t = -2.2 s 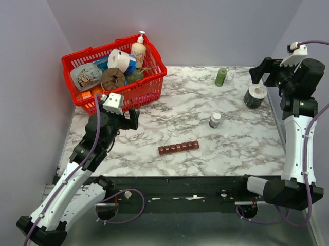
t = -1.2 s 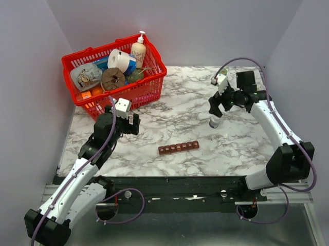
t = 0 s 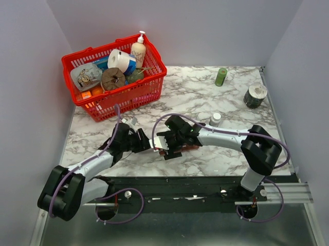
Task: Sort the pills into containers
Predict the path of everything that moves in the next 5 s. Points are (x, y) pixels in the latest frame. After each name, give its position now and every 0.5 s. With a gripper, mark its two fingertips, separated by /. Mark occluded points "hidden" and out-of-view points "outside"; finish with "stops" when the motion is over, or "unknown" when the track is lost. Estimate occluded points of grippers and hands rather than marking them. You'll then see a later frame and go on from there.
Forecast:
robot's left gripper: (150, 146)/(155, 144) (151, 147)/(155, 145) (153, 150)/(158, 148) (155, 151)/(160, 149) (158, 150)/(161, 149) (159, 150)/(161, 149) (159, 150)/(161, 149) (158, 150)/(159, 149) (152, 152)/(156, 151) (153, 152)/(158, 150) (156, 150)/(160, 148)
robot's right gripper: (168, 156)/(163, 141) (169, 150)/(165, 135) (171, 156)/(167, 141) (169, 158)/(165, 144) (168, 154)/(166, 146) (167, 154)/(166, 147) (167, 153)/(167, 146) (167, 144)/(168, 137) (165, 146)/(165, 140) (167, 151)/(166, 145) (167, 152)/(166, 145)

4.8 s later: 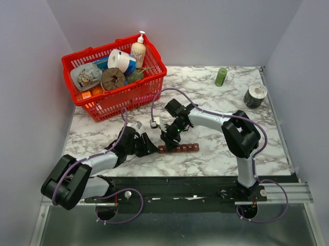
dark red pill organizer: (178, 149) (178, 147) (179, 145) (179, 143) stops
robot's left gripper: (154, 151)/(159, 150) (157, 149)/(161, 148) (158, 148)/(162, 147) (158, 148)/(162, 147) (152, 145)/(159, 143) (153, 137)/(159, 135) (153, 135)/(157, 135) (160, 136)/(161, 135) (169, 141)/(169, 141) (172, 134)/(172, 134) (174, 129)/(174, 129)
robot's right gripper: (167, 152)/(166, 145) (167, 151)/(166, 143) (165, 145)/(165, 137) (166, 140)/(167, 134) (167, 136)/(168, 132) (168, 134)/(169, 130) (180, 147)/(183, 131) (182, 150)/(185, 137) (183, 148)/(185, 138) stops

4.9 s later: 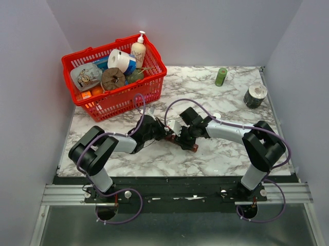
robot's left gripper: (173, 131)/(173, 131) (168, 131)/(169, 130) (164, 140)/(165, 140) (168, 140)/(168, 140) (171, 135)/(172, 135) (173, 130)/(173, 130) (174, 127)/(174, 127) (165, 118)/(167, 118) (144, 120)/(155, 119) (132, 113)/(145, 114) (129, 111)/(143, 117)
robot's right gripper: (182, 149)/(184, 140) (182, 149)/(184, 140) (182, 149)/(184, 140) (182, 149)/(184, 140) (182, 149)/(184, 140) (182, 149)/(184, 140) (182, 149)/(183, 140) (182, 150)/(183, 141) (186, 154)/(184, 138) (192, 124)/(196, 106) (210, 92)/(225, 83)

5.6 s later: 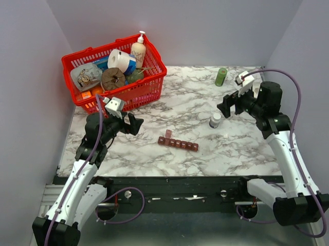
white pill bottle: (215, 120) (215, 120) (215, 120) (210, 121) (200, 123) (191, 125) (185, 131) (183, 132) (183, 133) (182, 140) (179, 147)
robot's left gripper: (129, 113)/(142, 119) (129, 112)/(143, 119) (131, 113)/(144, 120) (132, 114)/(145, 120) (135, 114)/(147, 121) (164, 129)/(171, 143) (177, 127)/(184, 143) (182, 127)/(188, 143) (184, 131)/(187, 139) (183, 139)/(185, 148) (180, 146)/(181, 155)
robot's right gripper: (218, 105)/(234, 95) (217, 111)/(230, 101) (214, 120)/(225, 112) (213, 120)/(220, 114) (214, 120)/(217, 117) (198, 119)/(200, 115) (191, 130)/(191, 126) (189, 130)/(189, 125) (188, 130)/(188, 126) (188, 139)/(187, 134) (189, 148)/(185, 133)

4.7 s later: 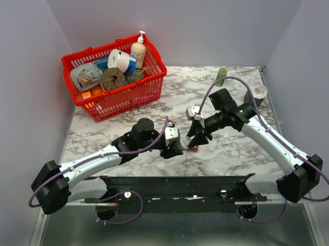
dark red pill organizer: (178, 144) (178, 144) (178, 144) (178, 142) (178, 137) stops
white pill bottle: (182, 144) (176, 147) (164, 145) (160, 145) (158, 145) (161, 145) (165, 145) (169, 143) (169, 143) (170, 149) (168, 148)
robot's left gripper: (182, 144)/(184, 152) (176, 146)/(178, 156) (163, 142)/(166, 151) (159, 143)/(163, 152) (157, 143)/(161, 152) (159, 144)/(162, 153) (166, 145)/(169, 154) (170, 142)/(173, 150) (171, 142)/(174, 150) (169, 149)/(171, 158) (167, 144)/(170, 153)
robot's right gripper: (189, 144)/(187, 137) (190, 143)/(188, 126) (193, 152)/(193, 149) (190, 155)/(191, 152) (191, 140)/(192, 138) (192, 140)/(194, 132) (183, 138)/(181, 121) (175, 143)/(175, 130) (174, 142)/(173, 137) (176, 155)/(168, 139) (169, 144)/(172, 129)

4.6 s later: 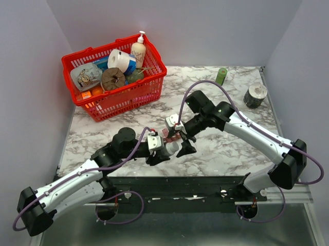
white pill bottle: (169, 149) (168, 148) (167, 147) (167, 148) (166, 147) (164, 146) (164, 146) (167, 146) (167, 147) (165, 147) (163, 145)
robot's right gripper: (177, 156)/(168, 138) (169, 144)/(172, 132) (169, 141)/(170, 137) (172, 152)/(167, 142) (170, 146)/(169, 130) (168, 146)/(170, 136) (168, 145)/(169, 138) (173, 149)/(168, 141) (171, 150)/(166, 142) (169, 148)/(164, 130) (168, 144)/(170, 132)

